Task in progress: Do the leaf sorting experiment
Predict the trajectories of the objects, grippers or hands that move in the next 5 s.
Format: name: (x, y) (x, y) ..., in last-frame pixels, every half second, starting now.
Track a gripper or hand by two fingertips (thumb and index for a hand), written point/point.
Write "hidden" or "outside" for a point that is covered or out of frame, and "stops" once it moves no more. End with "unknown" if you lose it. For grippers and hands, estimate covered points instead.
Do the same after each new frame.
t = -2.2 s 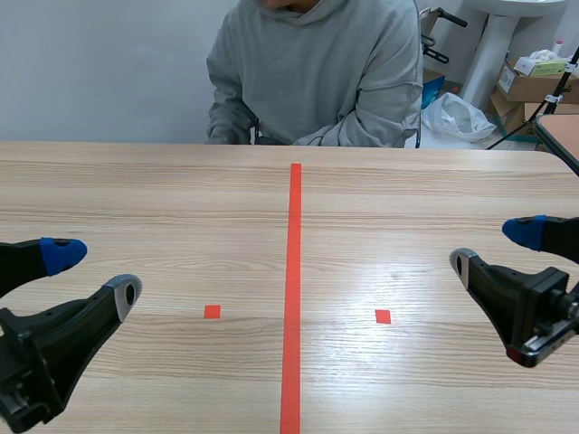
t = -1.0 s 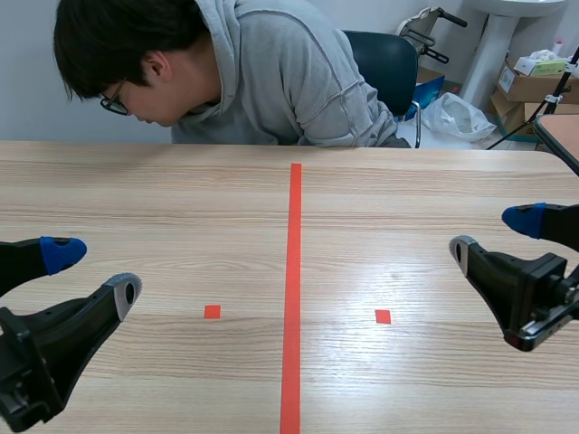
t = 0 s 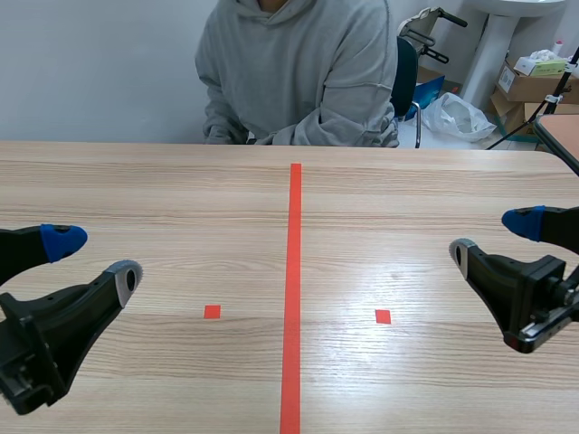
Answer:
small white card with fern leaf: hidden (236, 42) (261, 160) (284, 249) (293, 263) stops
hand on the left: outside (231, 43)/(228, 60) (267, 159)/(250, 171) (299, 248)/(272, 256) (317, 241)/(285, 250) (315, 151)/(270, 169) (182, 135)/(168, 145) (203, 151)/(195, 160) (245, 157)/(236, 167) (331, 155)/(322, 166) (340, 146)/(333, 156)
hand on the right: outside (282, 134)/(279, 148) outside outside outside outside (234, 92)/(230, 102) (231, 104)/(227, 117) (241, 104)/(240, 117) (283, 94)/(275, 111) (351, 128)/(344, 139)
robot's left gripper: (95, 244)/(140, 271) (95, 244)/(140, 271) (95, 244)/(140, 271) (95, 244)/(140, 271) (95, 244)/(140, 271) (95, 244)/(140, 271) (95, 244)/(140, 271) (95, 244)/(140, 271) (114, 233)/(155, 262) (158, 251)/(191, 276) (204, 256)/(231, 286)

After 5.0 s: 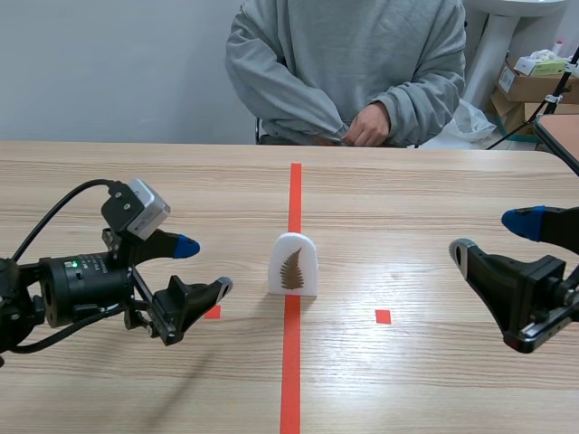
small white card with fern leaf: (293, 265) (293, 265) (293, 265) (293, 265) (293, 262) (260, 233) (170, 184) (96, 178) (63, 188) (50, 202) (49, 216)
hand on the left: (340, 146)/(333, 156) outside (259, 136)/(255, 149) outside outside outside outside outside outside outside outside
hand on the right: (351, 128)/(344, 139) (387, 3)/(385, 11) (324, 128)/(321, 139) outside outside outside outside outside outside outside outside
robot's left gripper: (204, 256)/(231, 286) (259, 268)/(282, 299) (295, 258)/(320, 288) (301, 267)/(313, 281) (309, 276)/(309, 276) (286, 229)/(287, 229) (176, 181)/(176, 181) (104, 162)/(105, 162) (63, 180)/(64, 180) (62, 214)/(62, 214) (43, 211)/(81, 217)
robot's right gripper: (457, 237)/(505, 213) (457, 237)/(505, 213) (457, 237)/(505, 213) (457, 237)/(505, 213) (457, 237)/(505, 213) (457, 237)/(505, 213) (457, 237)/(505, 213) (457, 224)/(505, 200) stops

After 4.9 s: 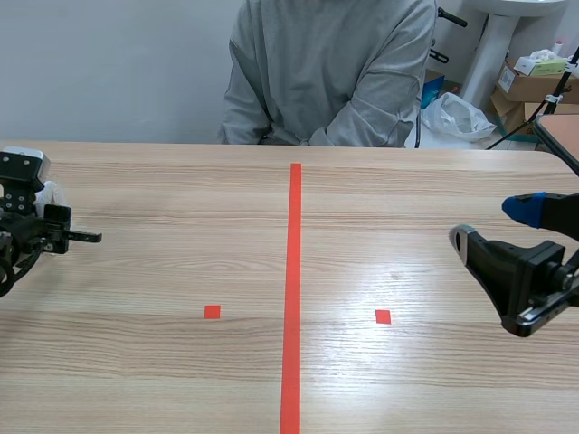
branched leaf card with blue brick base: hidden hidden hidden hidden hidden hidden (249, 96) (279, 217) (292, 228) (295, 220) (295, 220)
hand on the left: outside outside outside outside outside outside (233, 68)/(241, 71) (277, 179)/(287, 184) (299, 192)/(309, 196) (307, 152)/(289, 171) (213, 126)/(203, 118)
robot's left gripper: (56, 212)/(67, 213) (34, 210)/(96, 220) outside/(69, 196) (9, 134)/(86, 167) (74, 175)/(156, 218) (90, 201)/(181, 260) (90, 231)/(182, 289) (102, 238)/(191, 294) stops

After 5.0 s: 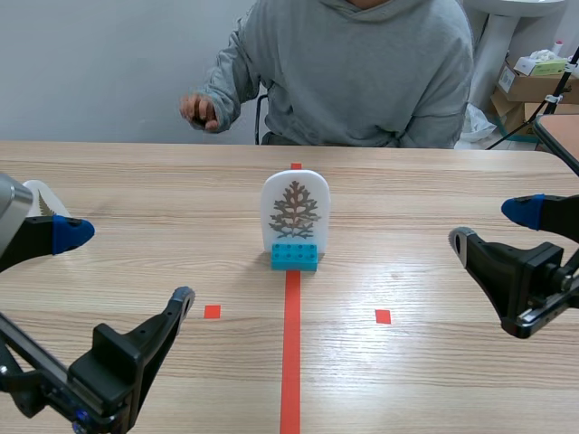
robot's left gripper: (102, 238)/(191, 294) (102, 238)/(191, 294) (102, 238)/(191, 294) (110, 239)/(197, 297) (137, 224)/(189, 287) (180, 204)/(217, 260) (249, 200)/(284, 248) (282, 202)/(319, 245) (292, 204)/(323, 237) (303, 215)/(308, 221) (306, 216)/(307, 217)

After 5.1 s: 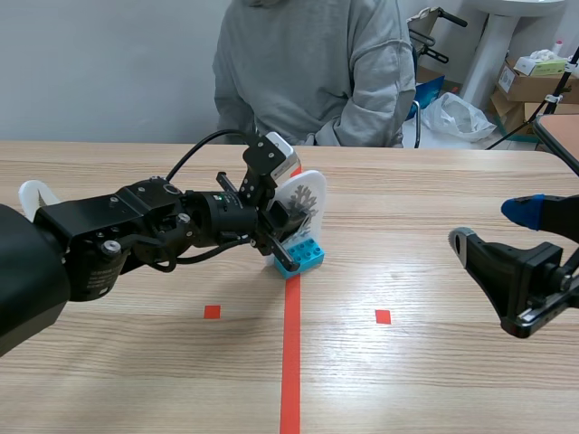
branched leaf card with blue brick base: (297, 223) (232, 193) (117, 203) (44, 227) (21, 242) (18, 253) stops
robot's left gripper: (306, 216)/(307, 217) (243, 185)/(244, 186) (126, 197)/(127, 197) (34, 218)/(35, 218) (23, 225)/(24, 225) (18, 237)/(21, 237) outside/(65, 242) outside/(51, 224) (1, 189)/(80, 216) (47, 225)/(115, 268) (91, 250)/(148, 322)
robot's right gripper: (456, 226)/(504, 202) (456, 226)/(504, 202) (456, 219)/(505, 195) (456, 218)/(505, 194) (456, 218)/(505, 194) (456, 218)/(505, 194) (456, 218)/(505, 195) (456, 218)/(505, 195) (455, 219)/(503, 195) (487, 259)/(532, 229) (484, 273)/(528, 242)

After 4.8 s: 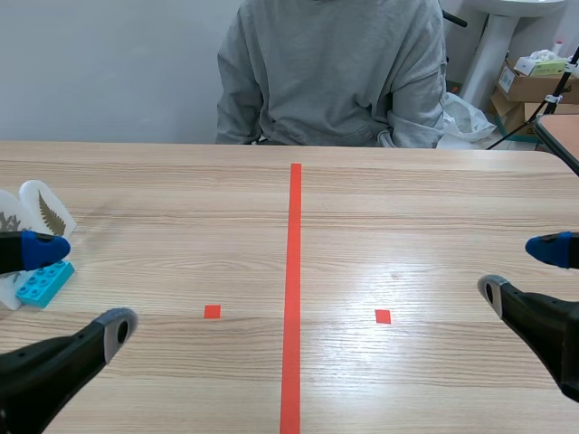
red and green leaf cutout on bricks: hidden (193, 80) (238, 127) (284, 175) (295, 188) (298, 191) stops
hand on the left: outside (203, 118)/(183, 116) (251, 175)/(228, 175) (300, 232)/(272, 233) (310, 247)/(282, 247) (311, 252)/(283, 249) (311, 256)/(283, 251) outside outside outside outside
robot's left gripper: (78, 257)/(137, 320) (92, 258)/(148, 333) (92, 258)/(148, 333) (92, 255)/(148, 327) (92, 255)/(148, 327) (92, 255)/(148, 327) (92, 255)/(148, 327) (92, 255)/(148, 327) (92, 255)/(148, 327) (92, 255)/(148, 327) (101, 251)/(152, 325)

